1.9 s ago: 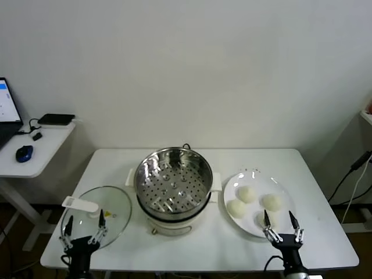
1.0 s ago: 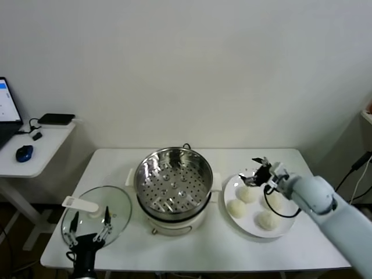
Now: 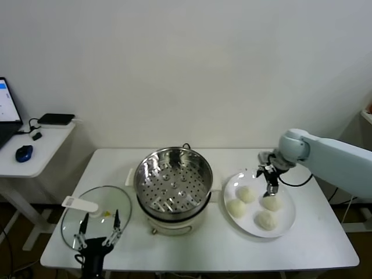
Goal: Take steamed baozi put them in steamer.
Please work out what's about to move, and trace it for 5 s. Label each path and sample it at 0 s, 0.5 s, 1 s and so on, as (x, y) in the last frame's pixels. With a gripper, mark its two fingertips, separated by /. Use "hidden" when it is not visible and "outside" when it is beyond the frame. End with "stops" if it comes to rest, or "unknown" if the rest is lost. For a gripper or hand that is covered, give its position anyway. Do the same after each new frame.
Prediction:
white baozi: (246, 194) (246, 194) (246, 194) (245, 194) (245, 189) (243, 170) (221, 150) (193, 152) (180, 160) (177, 164) (176, 166)
robot's left gripper: (87, 211)/(116, 208) (83, 212)/(112, 209) (82, 212)/(111, 209) stops
robot's right gripper: (257, 176)/(263, 196) (250, 181)/(255, 200) (246, 183)/(250, 201) (246, 184)/(249, 200) (247, 183)/(250, 198) (242, 161)/(249, 177) (210, 140)/(224, 155) (180, 147)/(196, 158) (173, 156)/(188, 165) (170, 160)/(185, 169) (166, 156)/(184, 167)

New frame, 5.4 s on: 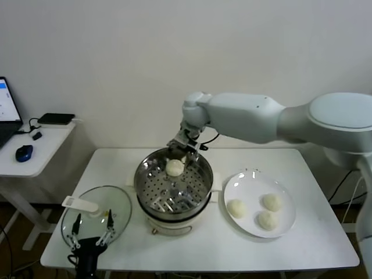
white baozi: (237, 208) (237, 208) (237, 208) (237, 208) (237, 208) (237, 208) (240, 201) (244, 194) (223, 170) (188, 165) (167, 171)
robot's right gripper: (176, 150)/(194, 163) (222, 153)/(233, 173) (240, 180)/(247, 200) (240, 194)/(245, 214) (239, 196)/(244, 216) (240, 198)/(243, 214) (242, 197)/(245, 211) (247, 181)/(252, 196) (227, 157)/(231, 172) (186, 154)/(189, 169) (169, 162)/(171, 177)

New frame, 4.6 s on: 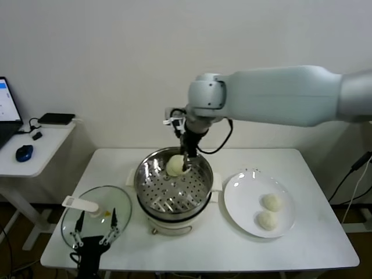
white baozi: (180, 164) (163, 173) (160, 179) (158, 183) stops
white baozi: (267, 220) (267, 220) (267, 220) (267, 220) (267, 220) (267, 220) (267, 220) (267, 220) (266, 218) (256, 192) (219, 171)
robot's right gripper: (182, 156)/(184, 171) (167, 164)/(168, 179) (162, 172)/(163, 186) (172, 162)/(174, 182) (231, 160)/(239, 181) (258, 186)/(267, 207) (264, 202)/(272, 224) (267, 207)/(274, 227) (267, 209)/(272, 225) (256, 181)/(264, 197) (213, 160)/(226, 174)

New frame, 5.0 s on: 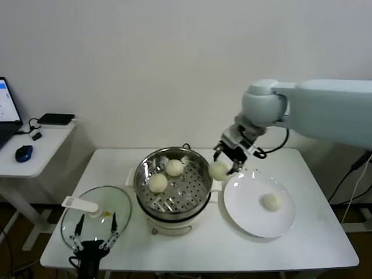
white baozi: (219, 171) (183, 184) (167, 201) stops
white baozi: (272, 202) (272, 202) (272, 202) (272, 202) (272, 202) (272, 202) (272, 202) (272, 202) (272, 201) (267, 186) (242, 160)
robot's right gripper: (213, 160)/(226, 174) (176, 176)/(192, 185) (161, 192)/(178, 198) (155, 189)/(177, 198) (198, 163)/(218, 178) (251, 165)/(263, 185) (269, 178)/(279, 197) (274, 189)/(282, 208) (273, 193)/(279, 208) (271, 182)/(276, 194) (245, 153)/(249, 166)

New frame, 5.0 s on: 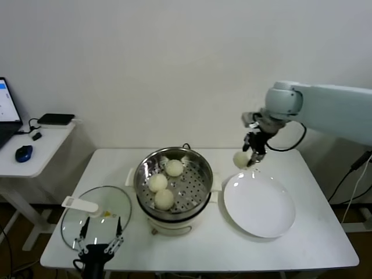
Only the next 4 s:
white baozi: (242, 160) (206, 163) (195, 178) (192, 182) stops
robot's right gripper: (245, 153)/(249, 166) (210, 155)/(215, 168) (198, 170)/(202, 183) (193, 174)/(198, 190) (199, 157)/(203, 178) (206, 136)/(199, 158) (213, 107)/(193, 123) (265, 151)/(241, 153) (279, 175)/(253, 174)

